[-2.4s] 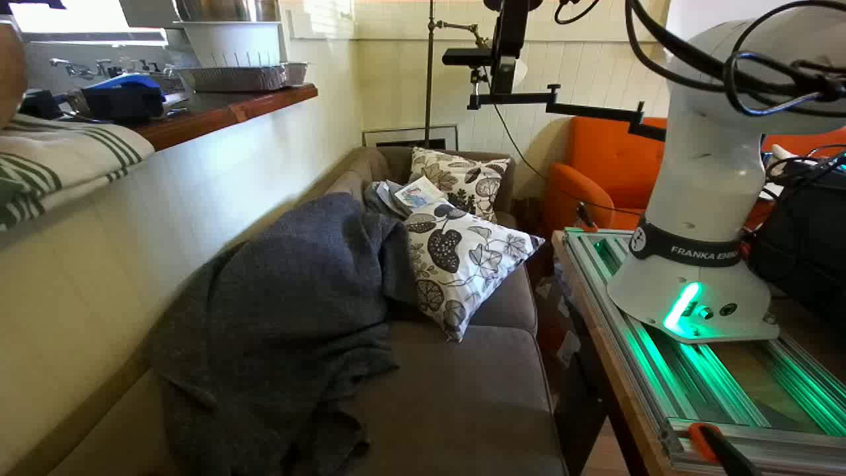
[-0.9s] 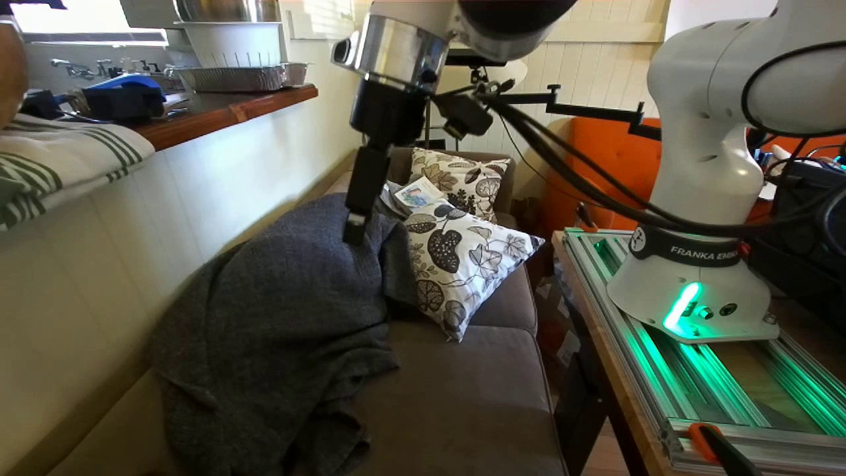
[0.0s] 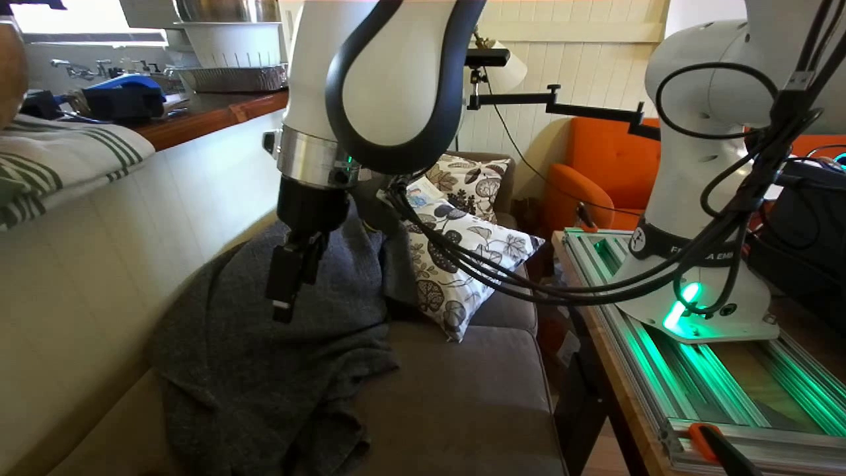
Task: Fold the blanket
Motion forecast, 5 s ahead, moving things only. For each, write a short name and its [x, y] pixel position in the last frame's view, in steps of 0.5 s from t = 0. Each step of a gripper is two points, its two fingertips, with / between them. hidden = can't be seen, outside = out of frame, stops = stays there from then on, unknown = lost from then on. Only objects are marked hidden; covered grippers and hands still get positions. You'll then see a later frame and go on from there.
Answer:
dark gray blanket: [280, 333] [280, 333] [280, 333] [280, 333] [282, 335] [283, 336] [261, 349] [244, 378] [258, 381] [279, 379] [302, 376]
gripper: [305, 282]/[282, 317] [269, 306]/[245, 346] [223, 347]/[191, 391] [204, 372]/[168, 417] [200, 387]/[173, 420] [178, 417]/[170, 426] [96, 460]/[96, 460] outside outside outside outside

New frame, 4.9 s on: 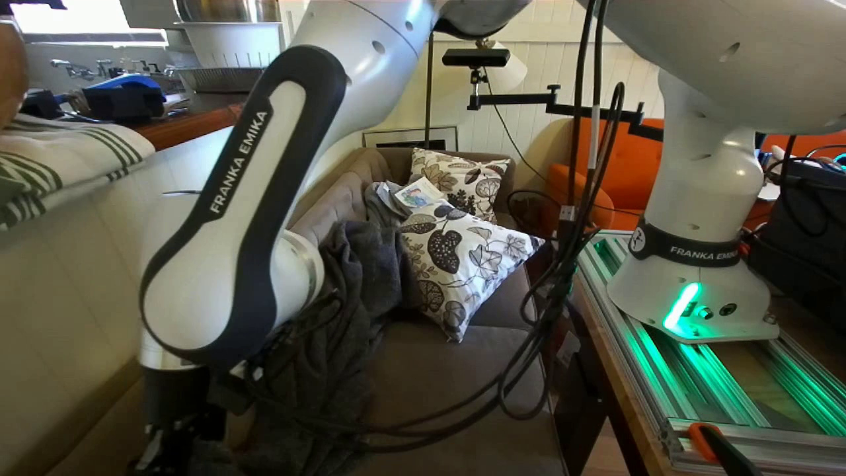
dark gray blanket: [297, 377] [334, 370] [368, 372] [380, 379] [374, 377] stops
gripper: outside [342, 464]/[342, 464] outside outside [460, 467]/[460, 467] [381, 424]/[370, 437] [370, 292]/[348, 317] [374, 264]/[349, 291] [358, 251]/[333, 277] [353, 272]/[327, 296] [370, 288]/[343, 305]

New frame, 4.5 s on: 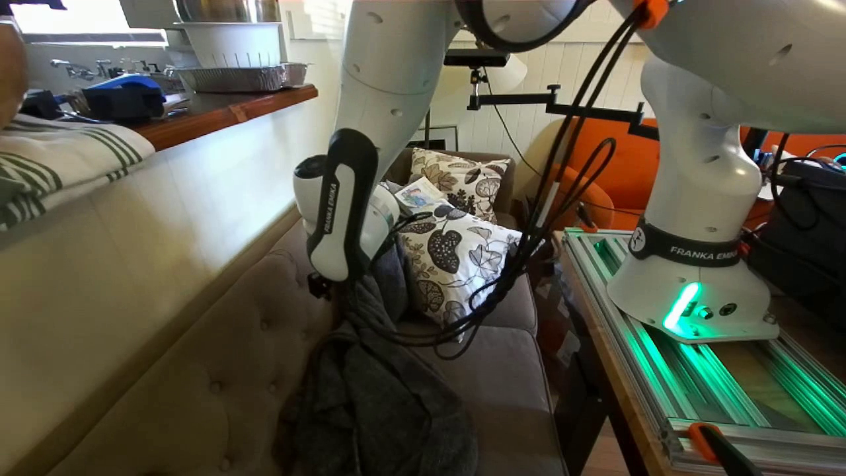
dark gray blanket: [371, 376] [371, 377] [372, 380] [373, 383] [374, 386] [368, 381] [362, 376] [336, 353] [311, 330] [280, 291] [267, 249]
gripper: [354, 272]/[328, 296] [371, 289]/[343, 306] [378, 313]/[350, 328] [381, 331]/[361, 343] [371, 336]/[364, 340] [355, 329]/[351, 332] [335, 303]/[330, 305] [310, 261]/[305, 261] [283, 209]/[277, 207] [249, 147]/[242, 142] [231, 23]/[223, 12]

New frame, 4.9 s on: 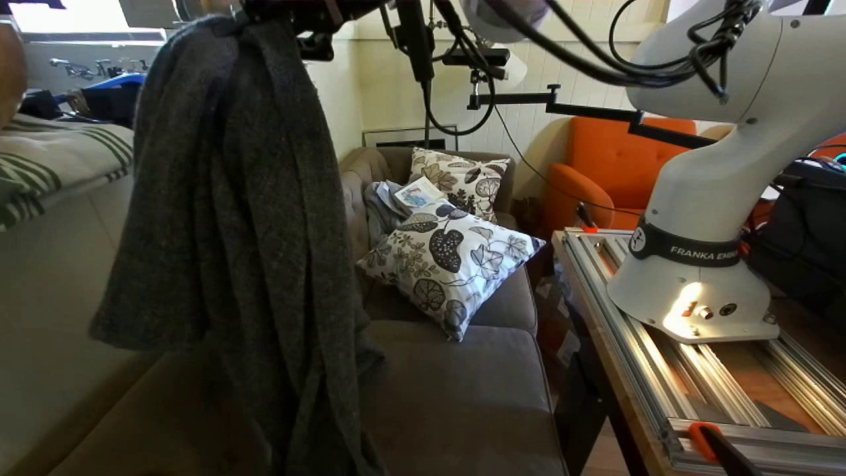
dark gray blanket: [251, 238] [308, 280] [353, 336] [370, 373] [370, 394] stops
gripper: [225, 46]/[217, 36] [283, 84]/[276, 78] [345, 198]/[339, 198] [394, 268]/[389, 270] [370, 313]/[365, 317] [341, 324]/[337, 327] [344, 334]/[340, 337] [354, 364]/[349, 366] [362, 374]/[356, 378] [342, 311]/[313, 323] [392, 248]/[363, 264]

